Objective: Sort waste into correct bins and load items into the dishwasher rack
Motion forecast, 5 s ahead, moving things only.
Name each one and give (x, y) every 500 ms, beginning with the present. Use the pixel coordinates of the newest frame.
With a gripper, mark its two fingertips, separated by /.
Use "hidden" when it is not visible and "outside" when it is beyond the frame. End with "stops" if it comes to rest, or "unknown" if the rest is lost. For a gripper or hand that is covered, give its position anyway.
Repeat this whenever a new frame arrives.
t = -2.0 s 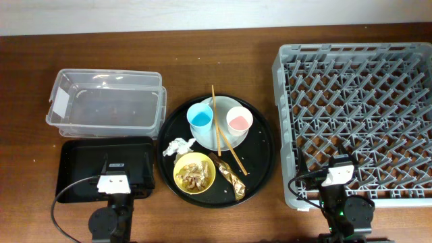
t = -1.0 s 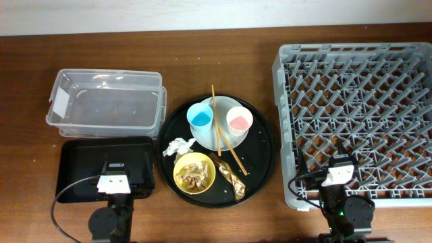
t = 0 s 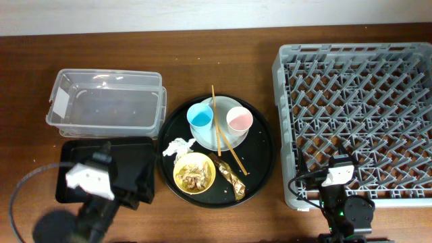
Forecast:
crumpled white napkin: (179, 147) (179, 147) (179, 147) (179, 147) (181, 148) (178, 140) (164, 103) hidden hidden (103, 117) (103, 117)
robot's left gripper: (111, 142)/(153, 154) (148, 133)/(157, 134) (155, 145)/(169, 140) (168, 147)/(182, 142) (175, 149)/(184, 146) (178, 139)/(178, 139) (138, 97)/(138, 97) (107, 104)/(126, 94) (132, 106)/(155, 99) (212, 162)/(228, 165) (227, 176)/(242, 175)

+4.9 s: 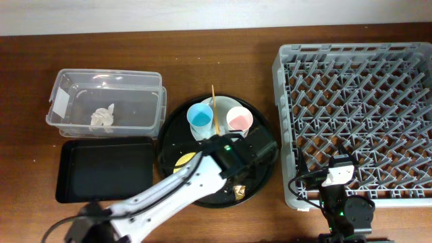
gold foil wrapper: (229, 176) (229, 176) (229, 176) (229, 177) (229, 178) (236, 166) (166, 125) (140, 108) stops
robot's left gripper: (226, 176)/(241, 175) (228, 175)/(242, 173) (229, 176)/(239, 174) (226, 180)/(237, 177) (231, 179)/(231, 179) (238, 163)/(238, 163) (162, 108)/(162, 108) (128, 109)/(134, 101) (143, 110)/(161, 100) (210, 165)/(219, 166) (214, 174)/(221, 176)

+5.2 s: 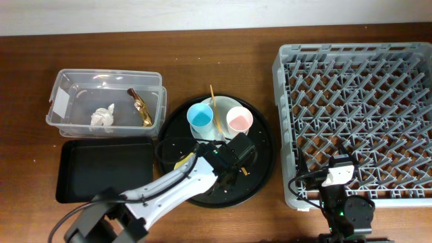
yellow bowl: (194, 173) (194, 173) (194, 173) (179, 161) (140, 155) (125, 153) (116, 152) (108, 151) (105, 148) (104, 145) (104, 142)
food scraps: hidden hidden hidden (175, 162) (138, 158) (122, 161) (113, 166) (104, 171) (106, 175) (109, 178) (109, 178)
robot's left gripper: (214, 176)/(221, 177) (213, 175)/(217, 176) (213, 178)/(213, 178) (203, 163)/(203, 163) (153, 146)/(153, 146) (125, 140)/(125, 140) (102, 150)/(102, 150) (100, 145)/(100, 145) (98, 142)/(98, 142) (97, 141)/(97, 141) (95, 137)/(95, 137)

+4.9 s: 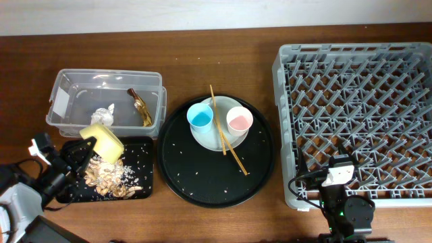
yellow bowl: (103, 142) (109, 142) (143, 152) (177, 162) (204, 169) stops
light blue cup: (200, 117) (200, 117) (200, 117) (200, 117) (200, 117) (200, 117) (200, 117) (201, 117) (203, 113) (205, 93) (219, 97)
robot's left gripper: (95, 138)/(95, 138) (102, 138)/(102, 138) (153, 135)/(153, 135) (205, 163)/(205, 163) (214, 172)/(221, 173) (208, 130)/(223, 132) (178, 109)/(188, 107) (184, 117)/(192, 116) (191, 119)/(191, 119) (192, 101)/(192, 101) (204, 95)/(204, 95)
robot's right gripper: (300, 149)/(336, 143) (300, 149)/(336, 143) (300, 149)/(336, 143) (300, 149)/(336, 143) (300, 149)/(336, 143) (300, 149)/(336, 143) (300, 149)/(336, 143) (300, 149)/(336, 143) (300, 149)/(336, 143) (302, 147)/(338, 142) (293, 166)/(327, 143)

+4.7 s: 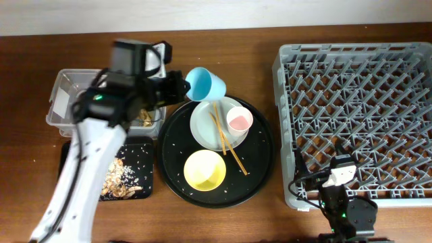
light blue cup: (205, 85) (227, 105) (250, 122) (262, 130) (257, 128) (252, 124) (264, 136) (268, 136) (272, 136) (275, 132) (273, 110)
robot's left gripper: (189, 87)/(189, 87) (211, 99)/(211, 99) (240, 118)/(240, 118) (247, 122)/(247, 122) (241, 121)/(241, 121) (235, 115)/(235, 115) (247, 126)/(247, 126) (256, 130)/(256, 130) (259, 133)/(259, 133) (254, 131)/(257, 134) (209, 105)/(225, 108)
robot's right gripper: (297, 149)/(332, 142) (284, 180)/(311, 143) (275, 208)/(287, 159) (272, 171)/(283, 129) (274, 191)/(277, 141) (284, 175)/(288, 132) (288, 163)/(290, 126) (279, 176)/(277, 136) (278, 159)/(276, 137) (277, 153)/(277, 133) (275, 120)/(277, 107)

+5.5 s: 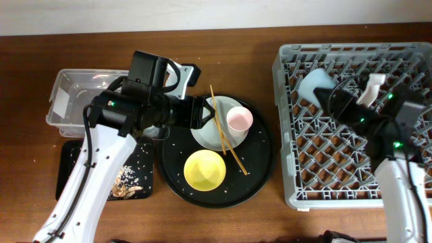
light blue cup: (317, 88) (340, 88) (334, 95) (328, 100) (325, 100) (314, 107) hidden hidden hidden hidden hidden
robot's left gripper: (196, 111)/(214, 113) (190, 117)/(208, 119) (189, 116)/(207, 118) (189, 116)/(207, 118) (189, 116)/(207, 118) (188, 116)/(207, 118) (187, 116)/(205, 118) stops
robot's right gripper: (316, 92)/(325, 96) (336, 91)/(350, 95) (325, 96)/(338, 99) (325, 98)/(338, 102) (319, 101)/(332, 104) (315, 99)/(340, 104) (303, 108)/(315, 107) (290, 129)/(303, 126) (289, 138)/(296, 136) (287, 125)/(287, 125) (285, 110)/(285, 110)

